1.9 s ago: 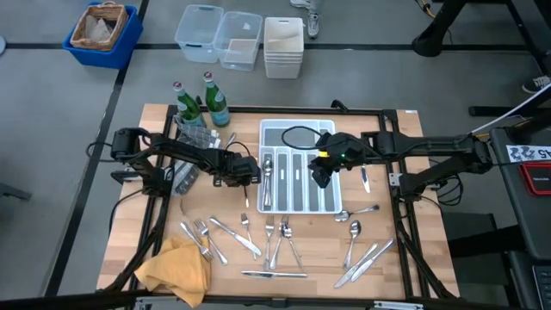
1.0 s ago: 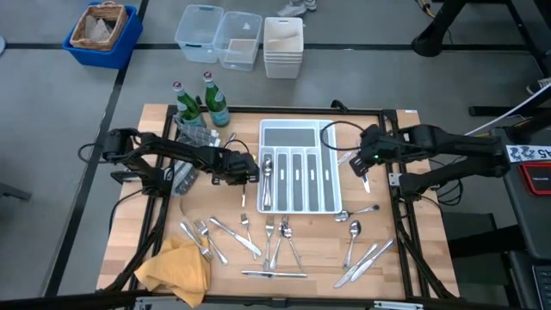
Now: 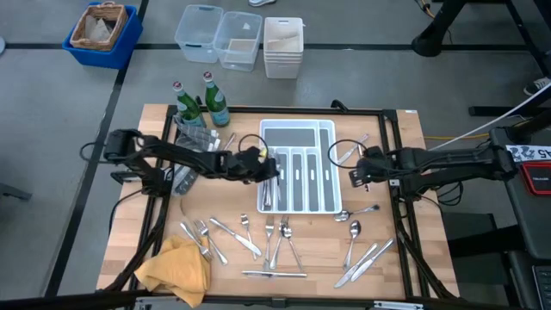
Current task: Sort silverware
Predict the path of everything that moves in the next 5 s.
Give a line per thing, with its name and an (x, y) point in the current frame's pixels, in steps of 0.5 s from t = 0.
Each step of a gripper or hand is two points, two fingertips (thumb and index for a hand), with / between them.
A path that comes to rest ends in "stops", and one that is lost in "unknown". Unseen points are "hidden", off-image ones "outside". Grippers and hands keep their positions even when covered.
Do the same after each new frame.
clear plastic bin: (200, 34) (200, 34) (200, 34) (200, 34) (200, 34) (200, 34) (200, 34) (200, 34) (199, 34) (190, 22) hidden
robot's left gripper: (279, 174)/(280, 174) (285, 179)/(285, 179) (283, 177)/(283, 177) (282, 179)/(285, 178) (288, 177)/(291, 177) (289, 176)/(292, 176) (289, 176)/(292, 176) (289, 177)/(292, 177) (289, 180)/(292, 179) (290, 182)/(292, 182) (298, 177)/(299, 178)
robot's right gripper: (360, 175)/(365, 174) (346, 174)/(351, 173) (343, 180)/(347, 178) (346, 190)/(350, 187) (355, 205)/(357, 200) (357, 213)/(358, 207) (353, 217)/(353, 211) (350, 216)/(351, 210) (350, 215)/(351, 210) (350, 216)/(350, 215) (346, 222)/(346, 222)

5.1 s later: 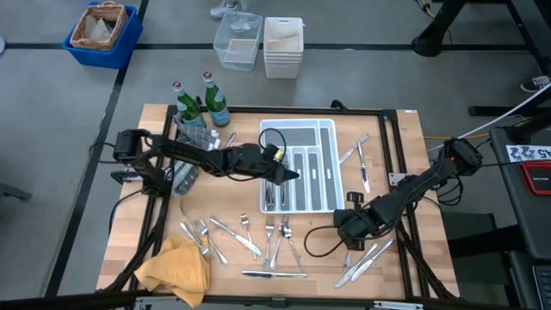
robot's left gripper: (298, 175)/(299, 176) (273, 167)/(274, 169) (259, 171)/(259, 175) (263, 171)/(263, 177) (268, 160)/(268, 168) (268, 164)/(268, 165) (268, 165)/(268, 165) (263, 167)/(263, 167) (268, 167)/(268, 167) (267, 166)/(267, 166) (264, 164)/(266, 167)
robot's right gripper: (343, 223)/(343, 223) (308, 210)/(308, 210) (279, 176)/(279, 176) (275, 172)/(275, 172) (272, 176)/(272, 176) (272, 176)/(272, 176) (271, 178)/(272, 175) (283, 180)/(285, 173) (303, 183)/(305, 177) (312, 194)/(315, 189) (311, 197)/(314, 192)

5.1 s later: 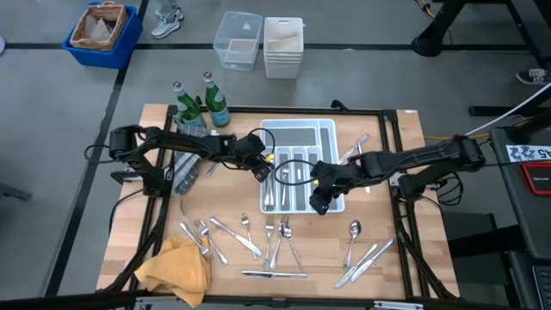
large silver fork: (211, 241) (211, 241) (211, 241) (211, 241) (211, 241) (211, 241) (213, 244) (229, 238) (254, 218) (277, 197) (289, 195)
robot's left gripper: (264, 165)/(266, 167) (263, 177)/(265, 179) (234, 197)/(236, 199) (201, 217)/(203, 220) (192, 215)/(196, 221) (196, 221)/(200, 226) (199, 225)/(200, 226) (208, 224)/(208, 224) (244, 198)/(244, 198) (256, 182)/(256, 182) (270, 179)/(270, 179)
robot's right gripper: (310, 200)/(314, 195) (301, 225)/(305, 220) (300, 237)/(304, 232) (296, 238)/(300, 234) (296, 238)/(300, 234) (296, 239)/(300, 234) (296, 239)/(300, 234) (297, 238)/(301, 233) (295, 223)/(298, 218) (289, 197)/(293, 193) (280, 180)/(282, 175)

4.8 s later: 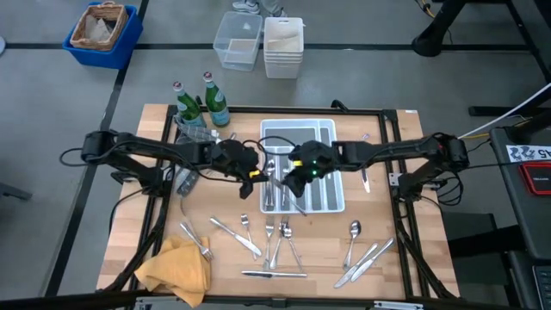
white plastic bin: (283, 37) (283, 37) (283, 37) (283, 37) (283, 37) (287, 37) (284, 29) hidden hidden hidden (268, 19)
human hand: outside outside outside outside (275, 22)/(270, 24) (280, 16)/(275, 19) (285, 11)/(279, 13) outside outside outside outside
robot's left gripper: (269, 179)/(269, 179) (271, 178)/(271, 178) (274, 176)/(274, 176) (274, 173)/(274, 174) (259, 164)/(261, 168) (256, 164)/(257, 169) (253, 166)/(255, 170) (249, 168)/(252, 172) (248, 183)/(250, 187) (231, 209)/(233, 212) (218, 228)/(219, 233)
robot's right gripper: (281, 183)/(284, 179) (275, 179)/(277, 174) (274, 178)/(276, 173) (275, 172)/(275, 172) (278, 162)/(279, 161) (282, 160)/(283, 160) (281, 164)/(282, 163) (283, 167)/(283, 167) (281, 170)/(284, 168) (286, 170)/(290, 169) (291, 180)/(294, 178)

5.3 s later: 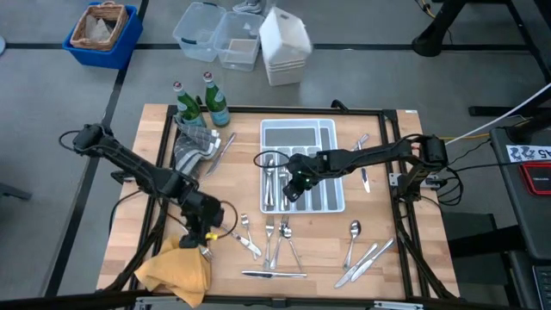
large silver fork: (196, 241) (196, 241) (196, 241) (196, 241) (196, 241) (196, 243) (195, 244) (192, 248) (204, 250) (233, 244) (264, 222)
robot's left gripper: (210, 240)/(207, 246) (214, 249)/(210, 255) (216, 253)/(211, 259) (212, 257)/(206, 262) (216, 257)/(210, 261) (212, 256)/(206, 260) (211, 260)/(211, 260) (213, 261)/(213, 261) (222, 259)/(222, 259) (245, 240)/(245, 240) (279, 198)/(279, 198)
robot's right gripper: (288, 192)/(290, 189) (270, 208)/(271, 205) (268, 221)/(269, 217) (268, 223)/(269, 219) (268, 223)/(269, 219) (268, 223)/(269, 219) (268, 223)/(269, 219) (268, 223)/(269, 219) (268, 222)/(269, 218) (276, 195)/(276, 192) (300, 168)/(302, 164)

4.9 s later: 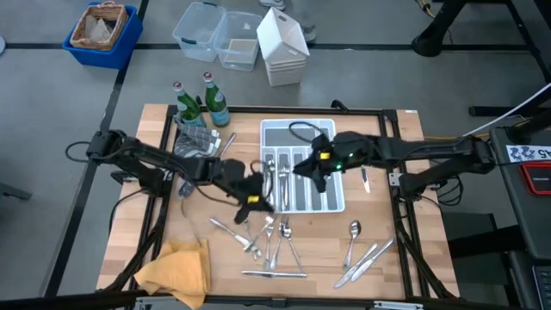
large silver fork: (259, 232) (282, 182) stops
human hand: outside outside (292, 13)/(286, 15) (283, 23)/(276, 24) outside outside outside outside outside outside outside
robot's left gripper: (273, 211)/(273, 211) (285, 162)/(285, 162) (284, 162)/(284, 162) (282, 167)/(283, 167) (282, 171)/(285, 173) (267, 183)/(268, 185) (245, 198)/(245, 201) (238, 208)/(238, 212) stops
robot's right gripper: (295, 171)/(296, 168) (314, 158)/(315, 155) (315, 161)/(317, 158) (315, 162)/(317, 159) (310, 180)/(312, 177) (305, 218)/(308, 216) (294, 241)/(297, 239) (289, 244)/(292, 241) stops

